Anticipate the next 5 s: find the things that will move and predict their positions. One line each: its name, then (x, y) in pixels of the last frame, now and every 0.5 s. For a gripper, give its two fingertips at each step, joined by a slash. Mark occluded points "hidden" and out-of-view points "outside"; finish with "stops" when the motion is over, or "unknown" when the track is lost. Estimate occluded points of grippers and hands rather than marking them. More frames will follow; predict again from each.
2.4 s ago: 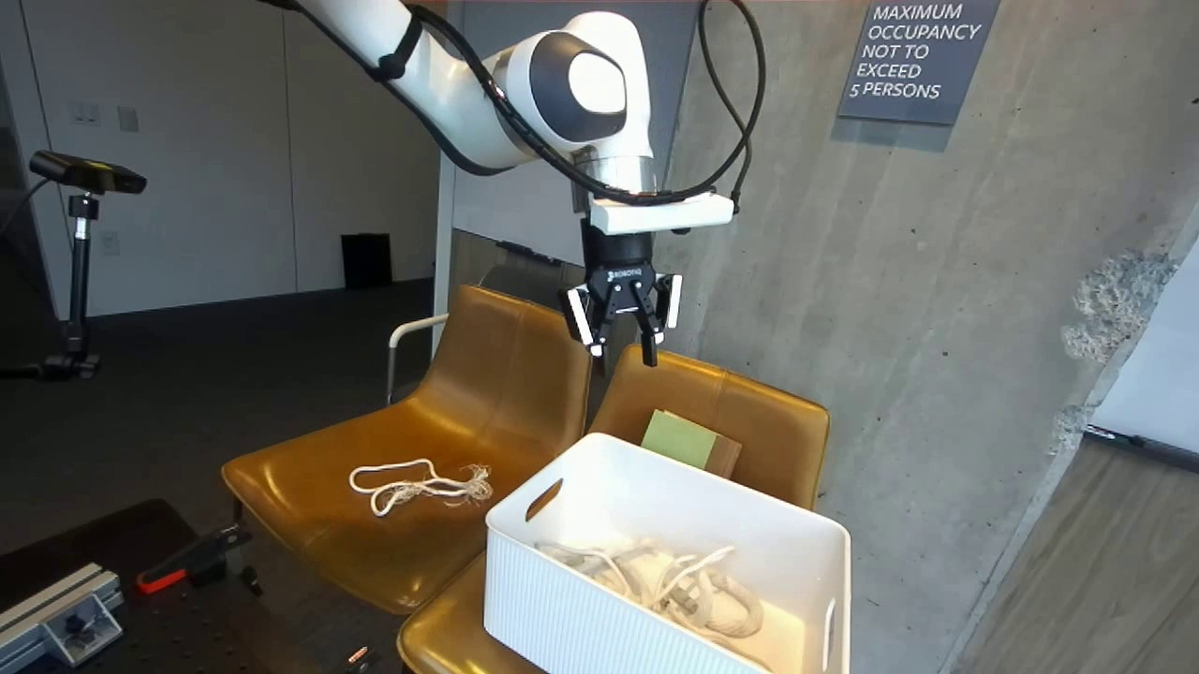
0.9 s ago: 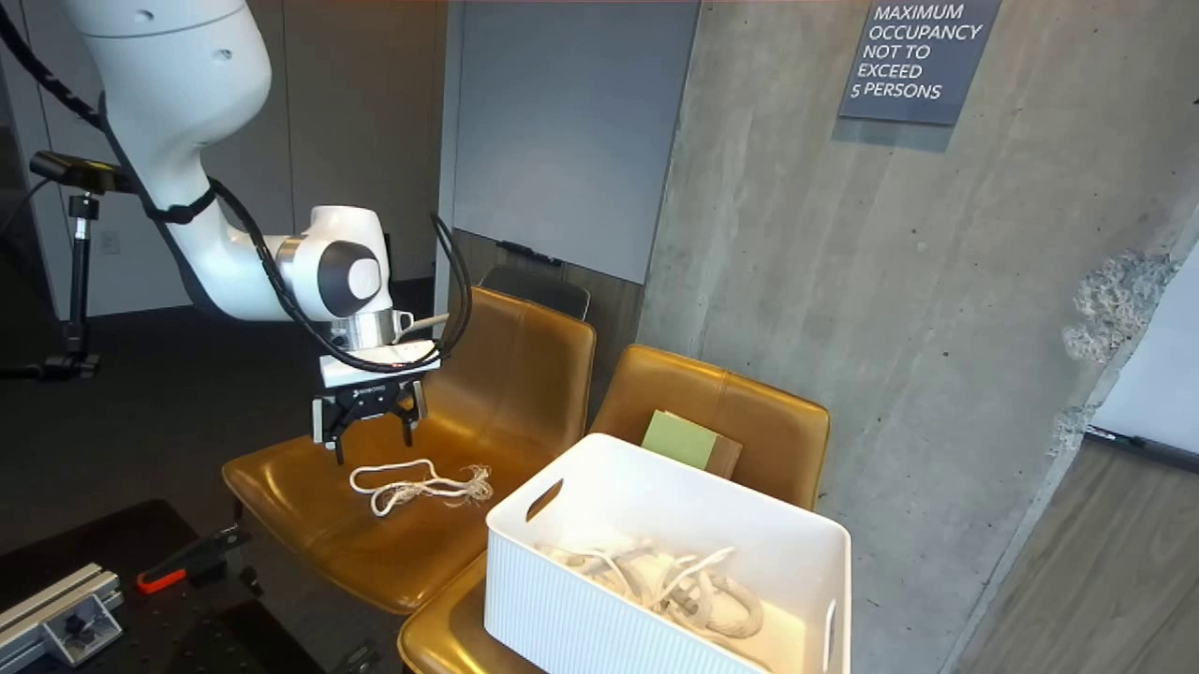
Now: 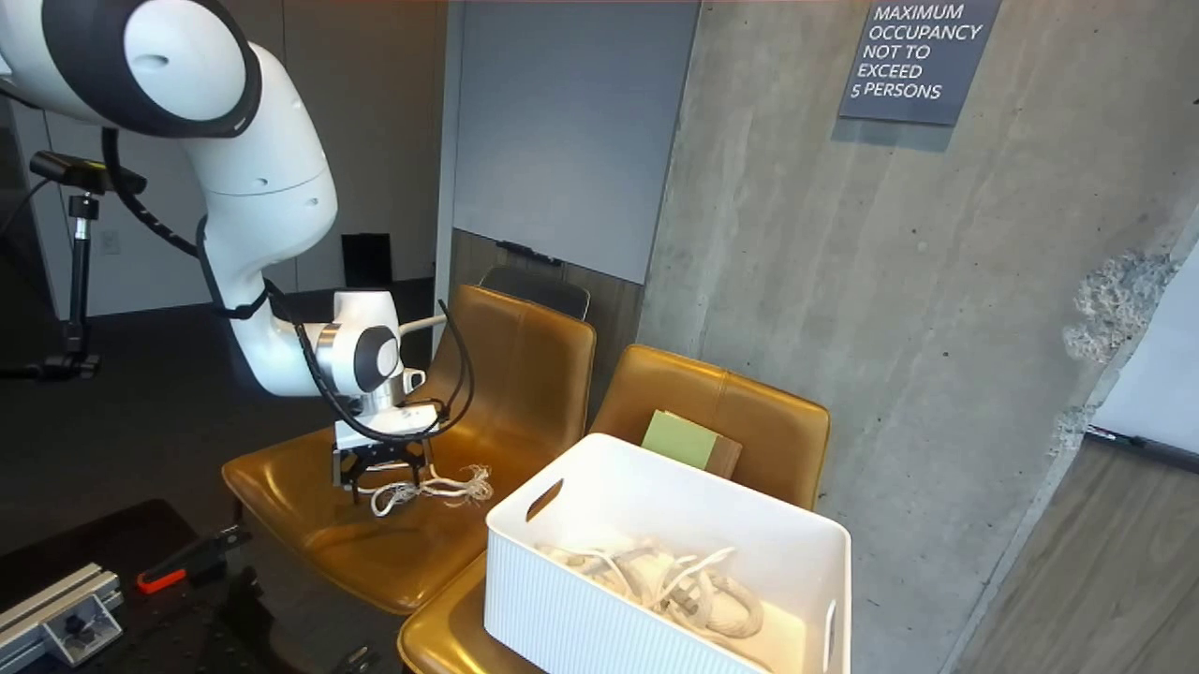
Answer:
short white rope: (420, 492) (418, 493) (425, 486) (469, 430) (515, 337) (502, 286) (489, 236) (440, 266) (396, 315) (352, 362) (354, 386)
long white rope: (422, 481) (423, 482) (422, 482) (436, 473) (476, 453) (478, 431) (480, 409) (448, 444) (417, 483) (409, 499) (410, 507)
gripper: (417, 483)/(363, 497) (414, 501)/(373, 512) (418, 498)/(410, 501) (482, 417)/(479, 418) (561, 295)/(557, 297) (630, 170)/(627, 172) (576, 153)/(573, 155) (447, 244)/(443, 246) (418, 301)/(414, 303) (366, 350)/(362, 352) (366, 378)/(362, 379)

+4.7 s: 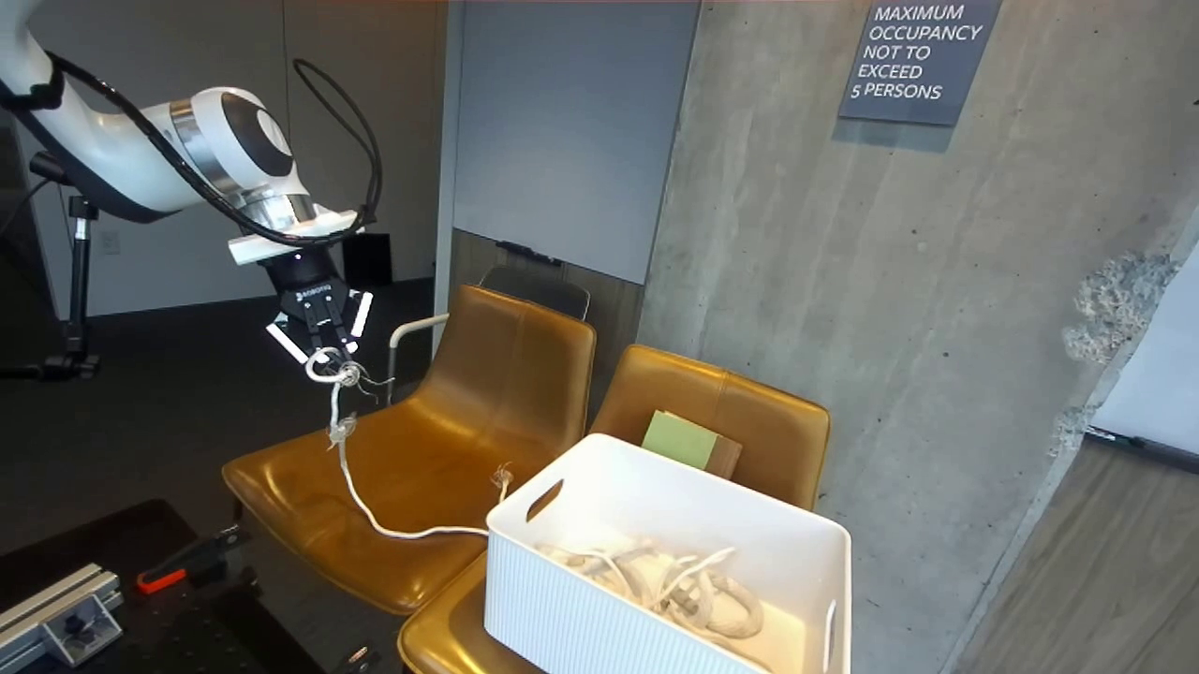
short white rope: (335, 382) (363, 388) (401, 481) (407, 496) (407, 496) (407, 496) (407, 496) (410, 496) (420, 484) (430, 471) (489, 376)
gripper: (358, 368)/(354, 369) (372, 378)/(367, 380) (413, 327)/(382, 341) (463, 330)/(410, 352) (486, 402)/(434, 422) (452, 442)/(401, 459) (469, 458)/(422, 475) (475, 479)/(432, 494) (467, 479)/(451, 485) (480, 420)/(480, 420) (520, 311)/(520, 311)

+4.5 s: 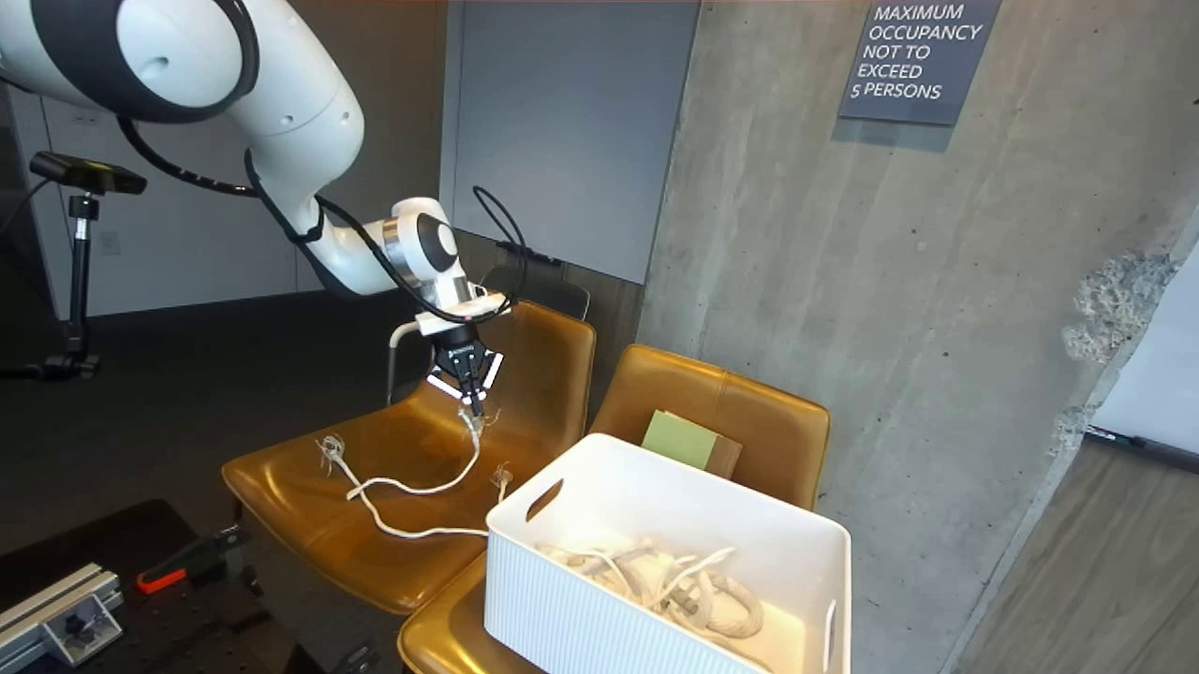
short white rope: (431, 470) (493, 369) (555, 268) (573, 370) (592, 472) (609, 567) stops
gripper: (482, 414)/(482, 414) (523, 302)/(523, 302) (592, 165)/(591, 165) (729, 92)/(729, 92) (861, 150)/(855, 152) (865, 201)/(809, 214) (773, 256)/(706, 270) (652, 305)/(596, 319) (542, 390)/(485, 405) (417, 468)/(354, 488) (392, 469)/(330, 495)

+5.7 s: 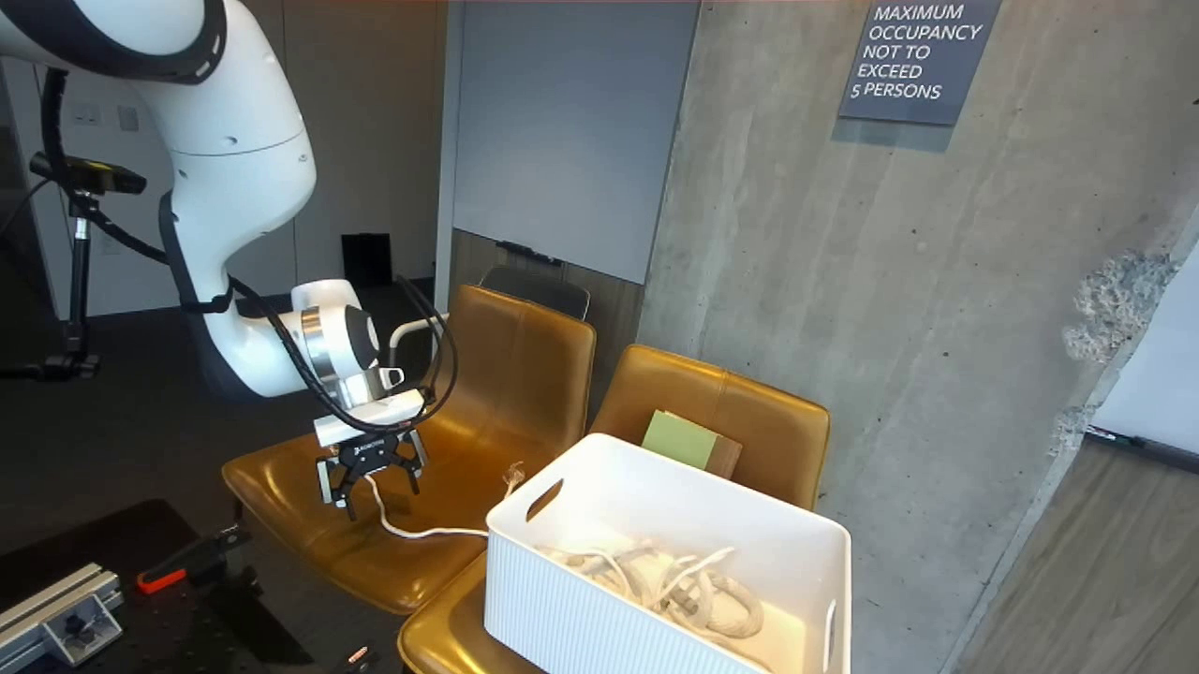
long white rope: (420, 509) (421, 508) (427, 500) (455, 443) (515, 372) (612, 305) (709, 239) (761, 292) (722, 399) (686, 479) (658, 547)
gripper: (417, 489)/(360, 514) (431, 511)/(393, 525) (424, 512)/(418, 514) (455, 433)/(449, 435) (507, 302)/(501, 305) (595, 187)/(588, 190) (731, 97)/(723, 101) (815, 155)/(806, 157) (752, 303)/(743, 304) (763, 332)/(741, 337) (774, 322)/(708, 336)

